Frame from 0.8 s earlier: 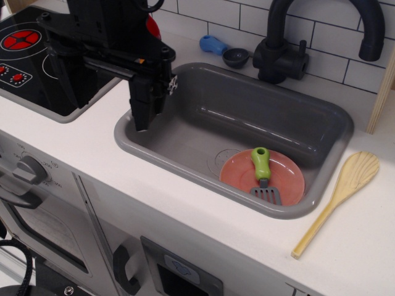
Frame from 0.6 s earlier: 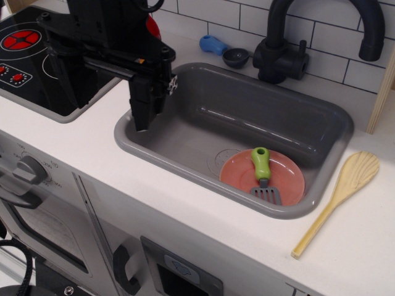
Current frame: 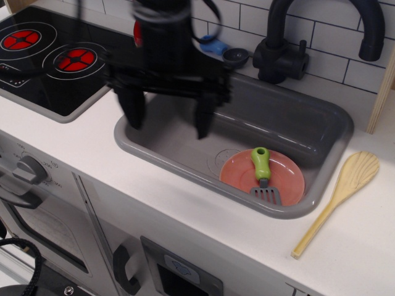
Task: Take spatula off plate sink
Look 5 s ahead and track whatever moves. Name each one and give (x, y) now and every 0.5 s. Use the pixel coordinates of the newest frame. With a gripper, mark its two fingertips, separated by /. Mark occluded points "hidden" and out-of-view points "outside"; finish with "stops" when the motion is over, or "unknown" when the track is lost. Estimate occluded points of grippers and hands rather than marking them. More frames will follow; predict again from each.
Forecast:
green-handled grey spatula: (264, 178) (264, 178) (264, 178) (264, 178) (264, 178) (264, 178) (269, 169) (250, 136) (206, 126) (192, 133) (200, 146)
black robot gripper: (136, 128)/(202, 138) (194, 136)/(252, 133) (231, 145)/(282, 136) (245, 157)/(290, 148) (243, 170)/(284, 164) (246, 182)/(275, 179) (256, 170)/(279, 168) (237, 136)/(261, 137) (196, 125)/(218, 130) (182, 130)/(208, 136) (188, 140)/(222, 145)

